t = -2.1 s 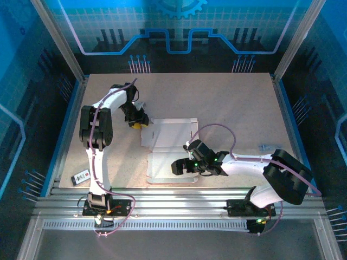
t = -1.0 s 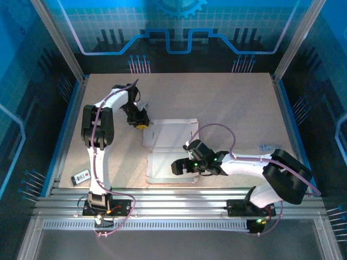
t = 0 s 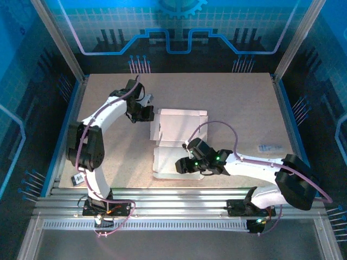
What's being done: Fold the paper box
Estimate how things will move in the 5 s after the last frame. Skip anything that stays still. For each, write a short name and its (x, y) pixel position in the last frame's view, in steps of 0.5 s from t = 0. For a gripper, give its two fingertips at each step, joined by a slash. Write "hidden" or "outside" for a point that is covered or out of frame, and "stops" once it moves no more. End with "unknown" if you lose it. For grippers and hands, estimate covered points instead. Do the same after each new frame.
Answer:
pink and white paper box: (179, 144) (186, 147) (184, 148) (184, 150) (182, 152) (180, 155) stops
robot's left gripper: (153, 120)/(153, 120) (158, 124)/(159, 124) (157, 132)/(158, 132) (160, 135)/(160, 135) (159, 139)/(159, 139) (157, 142)/(157, 142) (157, 142)/(157, 142) (158, 143)/(158, 143) stops
robot's right gripper: (177, 167)/(186, 165) (180, 172)/(190, 170) (180, 172)/(192, 169) (179, 173)/(191, 170) (175, 174)/(187, 170) (171, 174)/(182, 171) (169, 172)/(180, 168) (173, 156)/(184, 151) (173, 122)/(184, 119) (163, 124)/(172, 121) (158, 126)/(167, 124)

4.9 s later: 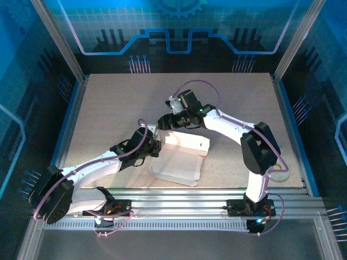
pink and white paper box: (180, 157) (178, 159) (178, 160) (178, 160) (178, 159) (178, 159) (178, 160) (176, 162) stops
robot's left gripper: (158, 144)/(159, 145) (155, 150)/(157, 150) (154, 153)/(156, 154) (154, 154)/(156, 154) (145, 144)/(150, 143) (143, 136)/(153, 136) (146, 131)/(155, 132) (150, 131)/(156, 131) (149, 128)/(158, 130) (150, 126)/(160, 128) (155, 127)/(160, 128)

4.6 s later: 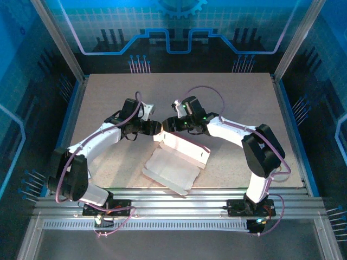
pink and white paper box: (177, 161) (174, 162) (172, 163) (171, 164) (172, 164) (175, 164) (180, 166) (185, 169) (187, 169) (188, 157) (190, 157)
robot's left gripper: (152, 126)/(160, 128) (155, 127)/(160, 128) (157, 128)/(160, 129) (157, 129)/(161, 130) (158, 128)/(161, 129) (159, 129)/(159, 129) (159, 137)/(159, 137) (162, 141)/(162, 141) (160, 140)/(160, 140) (173, 124)/(173, 124) (174, 126)/(175, 126)
robot's right gripper: (163, 126)/(172, 124) (164, 127)/(172, 125) (164, 127)/(172, 125) (164, 127)/(172, 125) (164, 127)/(172, 125) (164, 126)/(173, 124) (164, 127)/(174, 125) (164, 129)/(173, 127) (165, 130)/(175, 128) (176, 118)/(186, 117) (182, 123)/(192, 122)

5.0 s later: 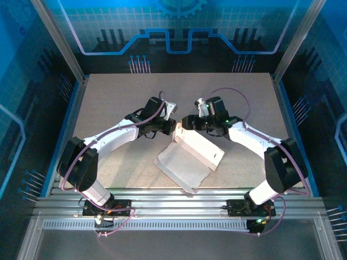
pink and white paper box: (190, 157) (190, 159) (189, 161) (189, 162) (190, 165) (191, 167) stops
robot's left gripper: (174, 126)/(175, 126) (175, 126)/(175, 126) (175, 129)/(175, 130) (176, 131)/(176, 131) (173, 138)/(174, 138) (174, 142)/(174, 142) (173, 143)/(173, 143) (172, 145)/(172, 145) (172, 145)/(172, 146) (172, 146)/(172, 146) (168, 148)/(171, 149)
robot's right gripper: (182, 123)/(192, 122) (188, 131)/(197, 129) (189, 138)/(196, 135) (191, 140)/(197, 136) (190, 141)/(197, 136) (186, 144)/(195, 137) (189, 129)/(198, 126) (180, 127)/(189, 125) (178, 130)/(186, 129) (174, 134)/(182, 133) (173, 134)/(181, 133)

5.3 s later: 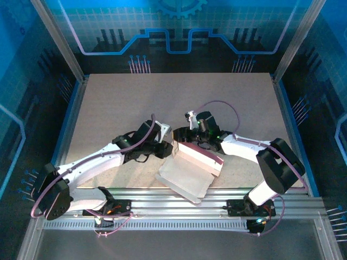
pink and white paper box: (190, 170) (190, 170) (191, 170) (191, 171) (192, 170) (190, 170) (182, 171) (178, 166) (174, 159) (171, 154) (171, 154)
robot's left gripper: (166, 147)/(171, 149) (161, 148)/(167, 150) (168, 145)/(174, 148) (171, 147)/(177, 150) (173, 144)/(179, 147) (176, 143)/(179, 145) (176, 142)/(178, 143) (171, 139)/(174, 140) (157, 135)/(161, 135) (144, 139)/(151, 137) (148, 153)/(165, 152)
robot's right gripper: (173, 134)/(181, 132) (174, 134)/(182, 132) (174, 134)/(182, 132) (175, 135)/(182, 133) (176, 134)/(182, 134) (177, 133)/(182, 133) (178, 132)/(183, 132) (181, 131)/(190, 131) (196, 127)/(207, 127) (204, 136)/(216, 136) (200, 155)/(211, 155)

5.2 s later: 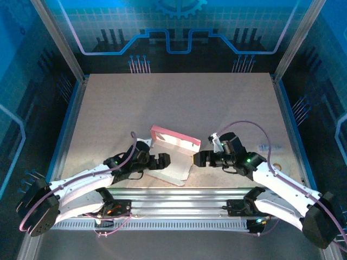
pink and white paper box: (171, 154) (171, 154) (174, 152) (175, 151) (175, 152) (175, 152) (176, 151) (177, 149) stops
robot's left gripper: (152, 159)/(168, 159) (158, 162)/(173, 159) (160, 165)/(174, 160) (162, 165)/(176, 161) (163, 165)/(177, 160) (163, 163)/(176, 158) (166, 162)/(180, 160) (169, 162)/(183, 160) (171, 162)/(185, 161) stops
robot's right gripper: (194, 158)/(205, 158) (184, 159)/(194, 158) (188, 149)/(199, 147) (193, 146)/(204, 146) (191, 150)/(201, 150) (189, 147)/(198, 148) (189, 143)/(198, 144) (191, 138)/(200, 140) (191, 133)/(201, 135) (190, 134)/(199, 136) (187, 135)/(195, 137)

